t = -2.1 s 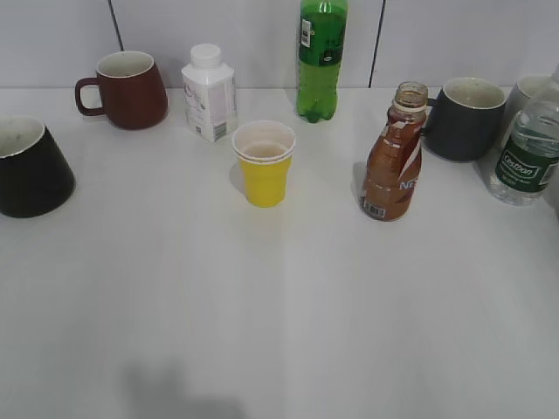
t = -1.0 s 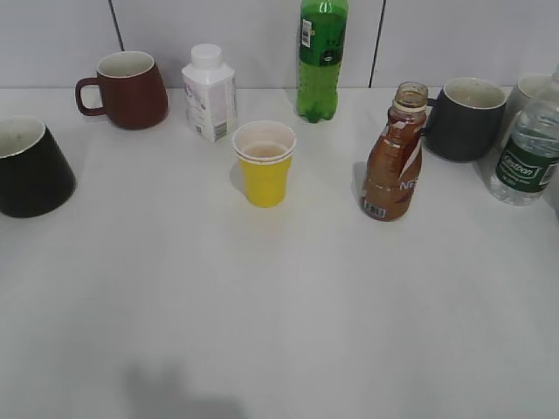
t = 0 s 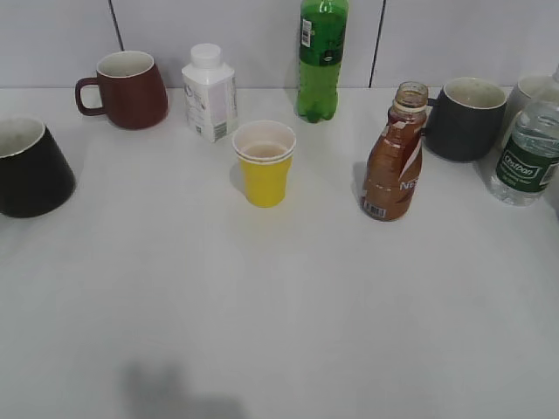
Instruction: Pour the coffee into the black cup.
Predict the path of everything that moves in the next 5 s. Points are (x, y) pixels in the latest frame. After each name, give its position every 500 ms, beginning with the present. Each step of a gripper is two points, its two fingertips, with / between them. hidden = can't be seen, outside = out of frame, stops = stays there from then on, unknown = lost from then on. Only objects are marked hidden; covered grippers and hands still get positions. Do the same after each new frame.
black cup with white interior: (27, 167) (27, 167) (27, 167) (27, 167) (27, 167) (27, 167) (28, 166) (30, 162) (35, 152) (52, 126) (148, 133)
robot's left gripper: outside outside outside outside outside outside outside outside outside (6, 102)/(9, 102) (133, 93)/(135, 94)

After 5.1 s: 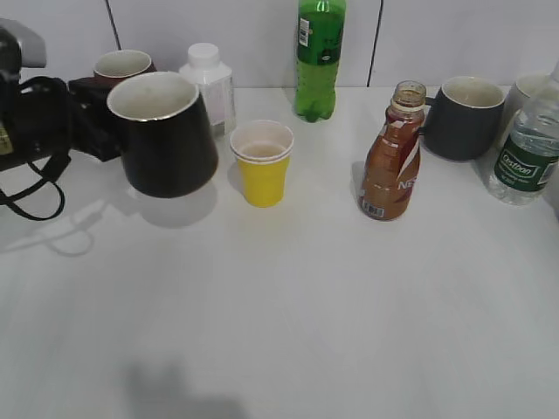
black cup with white interior: (163, 134) (172, 160) stops
robot's left gripper: (145, 95)/(147, 97) (168, 120)/(170, 122) stops
robot's right gripper: outside outside outside outside outside (501, 58)/(552, 45) (467, 175)/(513, 160) (411, 191)/(465, 173) (389, 210)/(434, 192) (374, 202)/(421, 185) (350, 177)/(393, 161)

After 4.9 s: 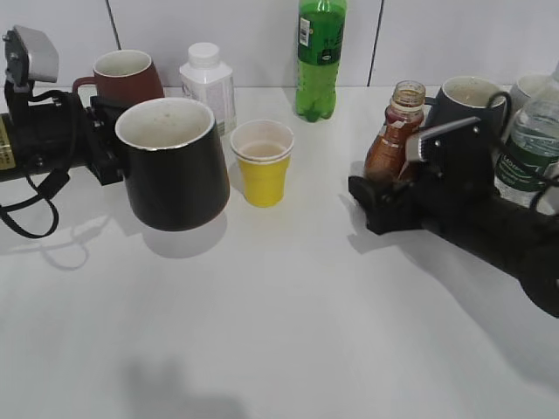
black cup with white interior: (173, 164) (173, 164) (173, 162) (203, 174) (269, 208) (312, 200) (350, 184) (374, 198) stops
brown coffee bottle: (394, 157) (395, 160) (405, 168) (429, 126) (455, 84) (465, 57) (471, 34) (468, 36) (464, 43) (461, 47) (461, 47)
robot's left gripper: (172, 120)/(174, 122) (172, 120)/(174, 122) (172, 119)/(174, 121) (196, 120)/(197, 122) (273, 153)/(274, 155) (343, 122)/(345, 125) (354, 112)/(355, 115) (377, 127)/(378, 130) stops
robot's right gripper: (354, 185)/(398, 168) (352, 176)/(387, 162) (361, 189)/(397, 175) (376, 142)/(417, 123) (399, 122)/(443, 82) (420, 59)/(466, 0) (425, 54)/outside (429, 55)/outside stops

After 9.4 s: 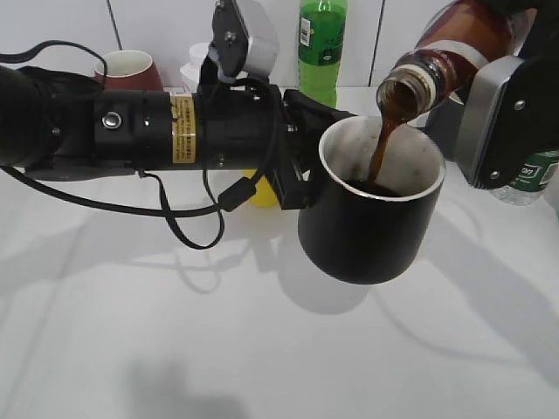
black cup with white interior: (371, 200) (371, 200) (371, 200) (371, 200) (371, 200) (370, 201) (370, 201) (370, 201) (370, 201) (370, 200) (374, 175)
brown coffee bottle: (459, 51) (459, 52) (459, 53) (460, 51) (464, 46) (465, 46) (465, 47) (465, 48) (465, 48) (465, 48) (476, 24)
robot's left gripper: (368, 132)/(370, 134) (368, 132)/(370, 134) (368, 132)/(369, 134) (368, 132)/(369, 134) (368, 132)/(369, 135) (368, 133)/(369, 135) (367, 133)/(369, 135) (367, 133)/(369, 136) (367, 133)/(369, 136) (367, 133)/(369, 136) (364, 113)/(366, 115)
robot's right gripper: (438, 51)/outside (439, 51)/outside (440, 50)/outside (440, 48)/outside (447, 42)/outside (449, 41)/outside (449, 41)/outside (450, 41)/outside (450, 40)/outside (451, 39)/outside (442, 41)/outside

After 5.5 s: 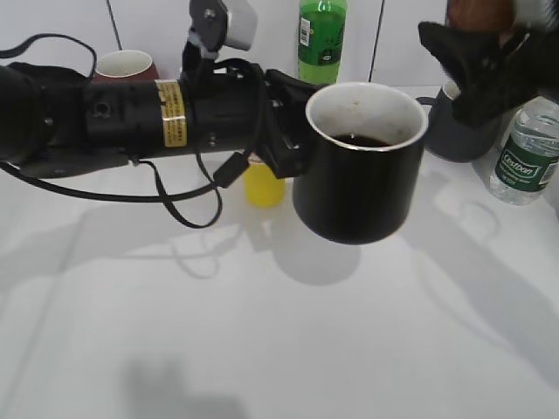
black cup with white interior: (360, 162) (286, 113) (175, 106) (114, 110) (115, 128) (115, 145) (117, 151) stops
brown coffee bottle: (480, 22) (473, 30) (473, 27) (473, 24) (472, 23) (472, 22) (472, 21) (472, 21) (468, 29) (434, 85) (410, 120)
robot's left gripper: (350, 104)/(351, 106) (275, 54)/(277, 56) (144, 48)/(146, 50) (78, 63)/(80, 64) (75, 88)/(77, 89) (80, 120)/(82, 120) (84, 126)/(86, 127) (78, 125)/(90, 128) (63, 136)/(81, 140) (40, 134)/(59, 138) (44, 117)/(63, 123)
robot's right gripper: (428, 28)/outside (415, 48)/(465, 26) (415, 48)/(465, 26) (415, 36)/(466, 14) (415, 35)/(466, 14) (415, 35)/(466, 14) (415, 35)/(466, 13) (415, 34)/(466, 13) (415, 37)/(466, 16) (389, 113)/(432, 97) (362, 166)/(399, 154)

